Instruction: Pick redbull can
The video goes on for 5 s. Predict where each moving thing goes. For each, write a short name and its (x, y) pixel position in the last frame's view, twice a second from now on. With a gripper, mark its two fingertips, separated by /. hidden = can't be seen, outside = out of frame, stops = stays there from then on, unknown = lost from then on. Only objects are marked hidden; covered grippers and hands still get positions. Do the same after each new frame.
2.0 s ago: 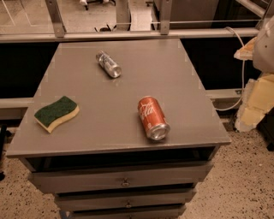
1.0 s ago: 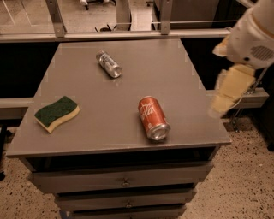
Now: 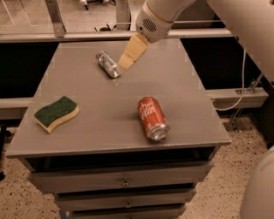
silver Red Bull can: (109, 64) (109, 64) (109, 64) (109, 64) (109, 64) (109, 64) (109, 64) (109, 65) (111, 62) (113, 56) (114, 49)
robot gripper: (120, 71)/(138, 36) (117, 70)/(134, 36) (105, 66)/(123, 37) (93, 63)/(115, 39) (88, 65)/(116, 42) (83, 66)/(116, 44) (81, 70)/(116, 46) (87, 71)/(112, 53) (94, 65)/(110, 52) (99, 55)/(109, 47) (98, 45)/(107, 39)

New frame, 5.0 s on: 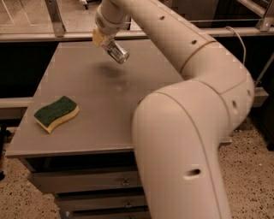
silver Red Bull can: (114, 49) (121, 47) (134, 41) (134, 40) (135, 37) (139, 34) (140, 36) (143, 40) (144, 46) (142, 51) (142, 55)
robot gripper: (98, 45)/(107, 39) (105, 39)/(112, 31) (120, 31)/(125, 25) (119, 30)/(124, 24) (119, 26)/(125, 20) (127, 22)/(134, 16) (129, 26)/(140, 18) (132, 31)/(143, 23) (134, 38)/(145, 29) (133, 42)/(144, 34) (133, 46)/(143, 38)

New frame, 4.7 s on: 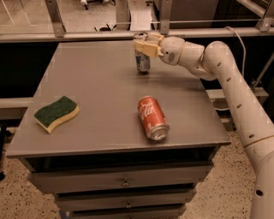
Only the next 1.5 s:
silver Red Bull can: (142, 52) (141, 56) (146, 58) (144, 57)
robot gripper: (133, 43)/(144, 35) (132, 48)/(142, 39) (132, 57)/(146, 38) (141, 60)/(159, 37)

